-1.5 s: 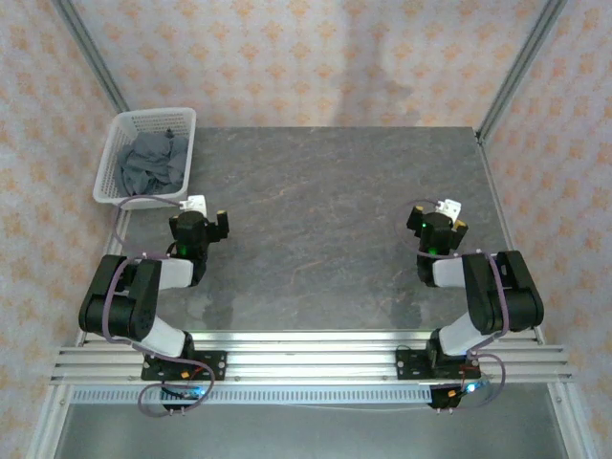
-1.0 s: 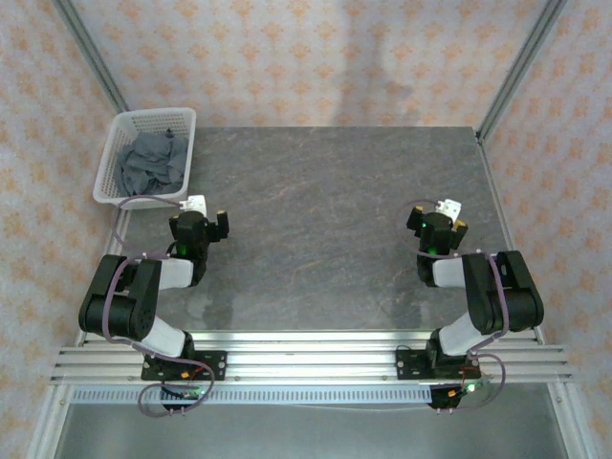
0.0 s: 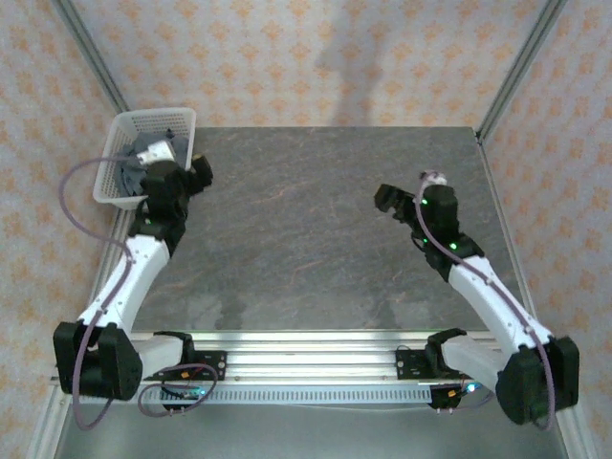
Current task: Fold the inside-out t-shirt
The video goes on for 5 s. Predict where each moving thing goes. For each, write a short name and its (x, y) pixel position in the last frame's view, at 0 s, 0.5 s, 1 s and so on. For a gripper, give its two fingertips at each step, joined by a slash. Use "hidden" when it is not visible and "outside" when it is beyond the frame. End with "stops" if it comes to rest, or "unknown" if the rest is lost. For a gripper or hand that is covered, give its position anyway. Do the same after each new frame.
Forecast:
grey t-shirt: (151, 164) (152, 164) (153, 164) (184, 100) (289, 232) (289, 235) (289, 236) (289, 236) (289, 236) (295, 236) (326, 238)
robot's left gripper: (160, 174)/(196, 160) (146, 148)/(167, 126) (170, 139)/(170, 139) (147, 1)/(147, 1) (244, 169)/(246, 169) (213, 193)/(227, 188) (215, 202)/(229, 197) (221, 206)/(236, 201) stops
robot's right gripper: (383, 188)/(413, 199) (337, 211)/(369, 217) (347, 213)/(380, 220) (352, 208)/(385, 215) (356, 212)/(388, 223) (312, 259)/(341, 260) (348, 247)/(348, 247) (326, 253)/(340, 264) (324, 243)/(328, 248) (323, 247)/(323, 247) (418, 219)/(418, 219)

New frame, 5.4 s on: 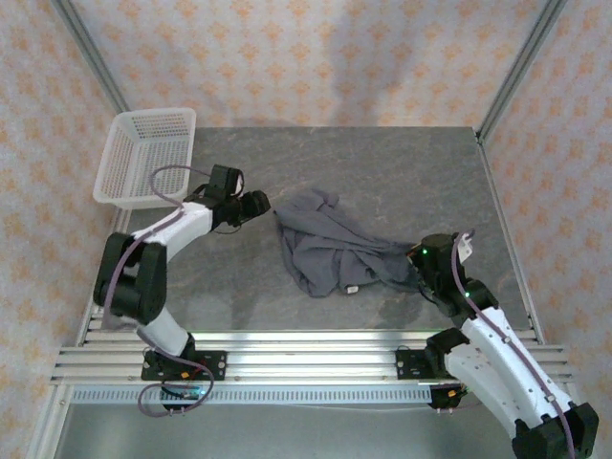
grey t-shirt: (340, 249) (343, 249) (347, 198) (355, 179) (367, 206) (380, 233) (383, 233) (387, 232) (376, 235) (362, 239) (351, 242)
robot's left gripper: (250, 213)/(266, 205) (283, 196)/(283, 196) (171, 80)/(171, 80) (150, 96)/(150, 96) (201, 89)/(201, 89) (250, 135)/(271, 133) (321, 291)/(338, 310) (341, 312)/(341, 312) (282, 176)/(282, 176) (265, 226)/(272, 227) (251, 231)/(260, 227)
robot's right gripper: (421, 248)/(421, 248) (421, 238)/(421, 238) (516, 136)/(516, 136) (527, 90)/(527, 90) (462, 86)/(462, 86) (491, 182)/(491, 182) (465, 196)/(465, 196) (462, 200)/(462, 200) (456, 162)/(456, 162) (437, 223)/(437, 223) (441, 216)/(441, 216)

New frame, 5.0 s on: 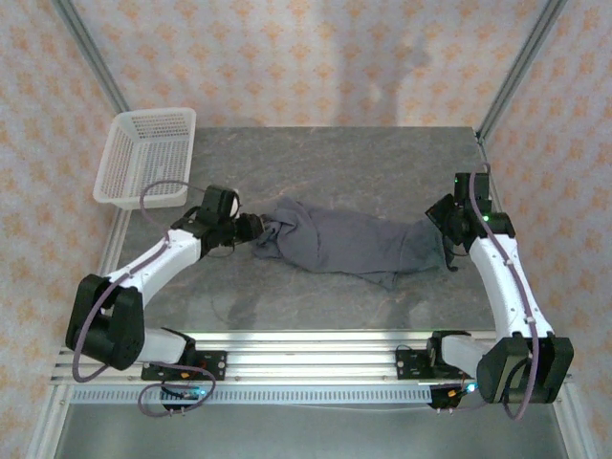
grey t-shirt: (351, 242) (351, 242) (350, 223) (346, 153) (352, 194) (346, 243) (343, 264) stops
robot's left gripper: (250, 230)/(260, 227) (263, 235)/(277, 231) (257, 211)/(257, 211) (90, 93)/(90, 93) (56, 104)/(56, 104) (195, 107)/(200, 107) (220, 136)/(241, 131) (261, 207)/(284, 212) (260, 221)/(282, 225) (265, 232)/(283, 233) (287, 225)/(287, 225)
robot's right gripper: (441, 216)/(441, 216) (438, 215)/(438, 215) (441, 212)/(441, 212) outside outside (443, 115)/(445, 121) (387, 146)/(405, 157) (340, 222)/(360, 218) (350, 198)/(350, 198) (361, 143)/(379, 142) (407, 220)/(407, 220)

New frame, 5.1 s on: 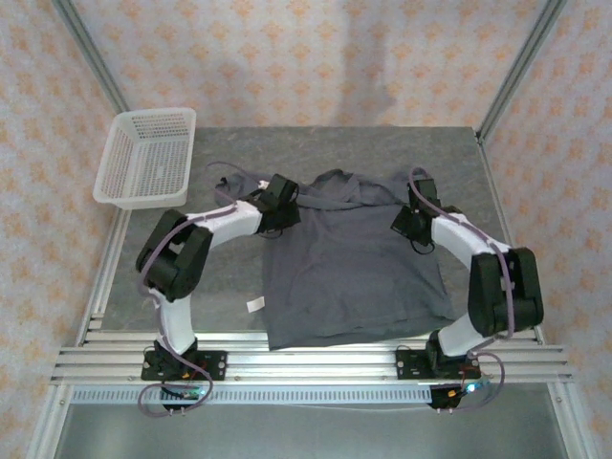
grey t-shirt: (345, 261) (338, 236) (334, 221) (334, 221) (334, 221) (334, 221) (334, 221) (334, 221) (335, 220) (336, 220) (329, 208)
robot's left gripper: (288, 216)/(288, 216) (281, 177)/(281, 177) (274, 162)/(284, 157) (324, 236)/(338, 248) (324, 250)/(339, 266) (318, 252)/(334, 267) (317, 249)/(334, 265) (346, 258)/(368, 279) (318, 241)/(319, 241) (324, 231)/(324, 231) (329, 214)/(329, 214)
robot's right gripper: (406, 228)/(406, 228) (385, 203)/(385, 203) (394, 191)/(397, 194) (402, 267)/(411, 278) (384, 276)/(392, 287) (383, 272)/(388, 279) (386, 265)/(386, 265) (387, 242)/(387, 242) (394, 240)/(394, 240) (332, 268)/(332, 268) (331, 228)/(331, 228)

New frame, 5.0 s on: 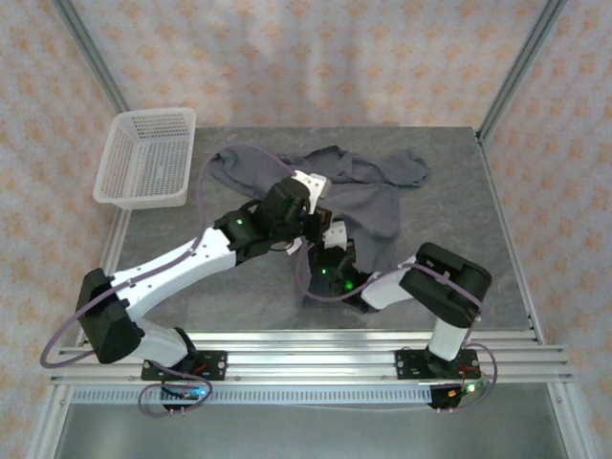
grey t-shirt: (329, 208) (327, 213) (324, 218) (311, 209) (313, 221) (318, 227) (331, 239) (334, 242) (324, 227) (307, 230) (302, 230)
robot's left gripper: (329, 214)/(329, 214) (336, 200)/(336, 200) (370, 190)/(370, 190) (341, 193)/(341, 193) (376, 210)/(376, 210) (382, 222)/(382, 222) (395, 251)/(395, 251) (385, 251)/(385, 251) (234, 149)/(234, 149) (228, 214)/(228, 214) (210, 197)/(234, 184)
robot's right gripper: (330, 229)/(330, 229) (332, 200)/(332, 200) (319, 187)/(319, 187) (317, 171)/(317, 171) (318, 200)/(318, 200) (315, 204)/(323, 205) (305, 203)/(332, 203) (320, 204)/(320, 204) (323, 229)/(323, 229) (318, 216)/(318, 216) (338, 164)/(338, 164)

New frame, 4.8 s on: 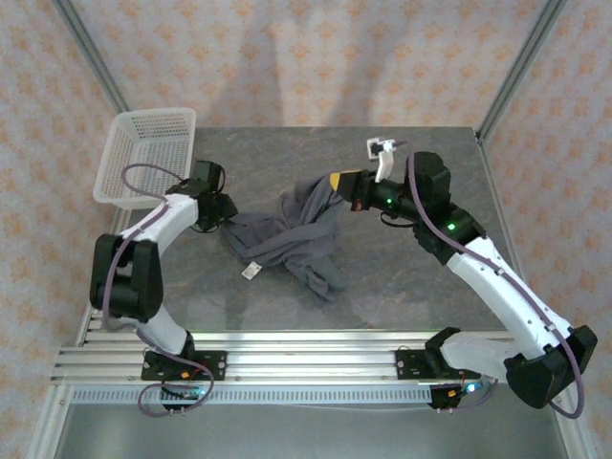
grey t-shirt: (295, 234) (314, 224) (325, 196) (445, 120) (384, 175) (297, 237) (279, 250) (279, 250) (281, 251) stops
robot's left gripper: (214, 220)/(229, 211) (288, 187)/(309, 191) (315, 220)/(318, 220) (262, 247)/(282, 245) (269, 213)/(297, 214) (230, 210)/(262, 208) (251, 232)/(273, 227) (262, 224)/(263, 224) (246, 219)/(246, 219) (250, 233)/(250, 233) (250, 233)/(250, 233)
robot's right gripper: (333, 177)/(333, 177) (338, 152)/(338, 152) (377, 106)/(377, 106) (457, 7)/(457, 7) (352, 84)/(352, 84) (316, 290)/(320, 290) (306, 228)/(325, 227) (302, 232)/(302, 232) (350, 254)/(357, 256) (301, 236)/(316, 231) (324, 261)/(333, 259)

